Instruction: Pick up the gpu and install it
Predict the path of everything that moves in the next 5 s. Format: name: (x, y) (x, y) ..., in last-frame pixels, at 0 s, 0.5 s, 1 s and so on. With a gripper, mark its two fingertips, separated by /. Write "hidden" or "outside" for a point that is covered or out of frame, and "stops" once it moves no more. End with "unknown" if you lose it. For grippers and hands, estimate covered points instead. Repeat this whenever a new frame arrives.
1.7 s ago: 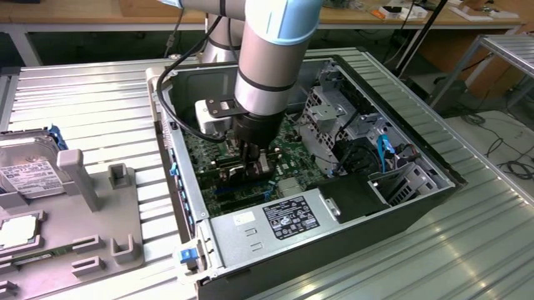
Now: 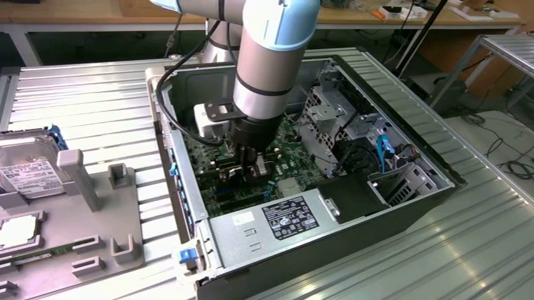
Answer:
gripper: (273, 180)/(275, 188) (271, 176)/(277, 192) (271, 170)/(279, 195) (273, 164)/(281, 189) (276, 154)/(285, 179) (277, 154)/(285, 176) (279, 162)/(282, 169) (281, 165)/(281, 165) stops

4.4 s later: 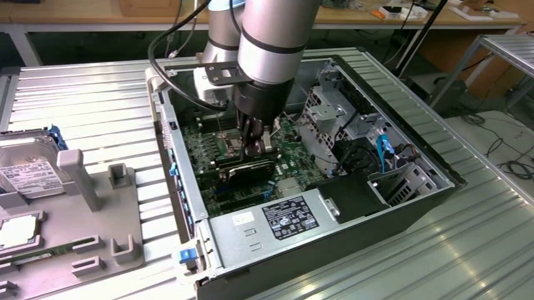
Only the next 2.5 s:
gripper: (281, 165)/(281, 165) (280, 167)/(280, 167) (275, 174)/(276, 174) stops

